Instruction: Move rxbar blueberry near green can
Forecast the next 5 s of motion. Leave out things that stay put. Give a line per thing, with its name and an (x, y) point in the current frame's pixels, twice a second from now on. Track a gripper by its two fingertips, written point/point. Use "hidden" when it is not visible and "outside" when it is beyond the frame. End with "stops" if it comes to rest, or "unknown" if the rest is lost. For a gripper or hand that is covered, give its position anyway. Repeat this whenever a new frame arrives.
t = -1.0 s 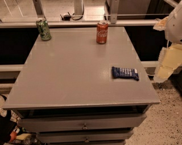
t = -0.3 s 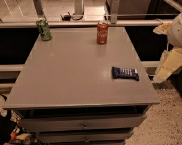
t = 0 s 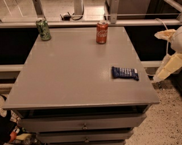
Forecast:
blue RXBAR snack bar: (125, 73) (125, 73) (125, 73) (125, 73) (125, 73) (125, 73) (125, 73) (125, 73) (125, 72) (125, 65) (125, 50)
white gripper with yellow fingers: (155, 35)/(154, 80) (148, 40)/(148, 79) (143, 44)/(144, 80) (137, 50)/(138, 83) (132, 53)/(133, 86) (129, 58)/(131, 88) (127, 61)/(128, 86) (125, 64)/(126, 82) (124, 66)/(124, 76) (125, 59)/(125, 69) (125, 43)/(123, 52)

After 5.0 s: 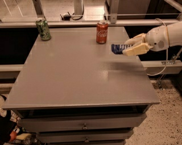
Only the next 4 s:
blue RXBAR snack bar: (125, 50) (112, 41) (91, 32) (87, 31) (76, 28) (66, 30) (57, 31) (58, 34) (59, 36)
white gripper with yellow fingers: (125, 43)/(123, 52) (113, 35)/(110, 44) (94, 26)/(89, 36) (90, 25)/(85, 34) (79, 23)/(74, 29) (69, 24)/(64, 30) (59, 26)/(54, 31) (60, 29)/(56, 34) (61, 32)/(57, 37)

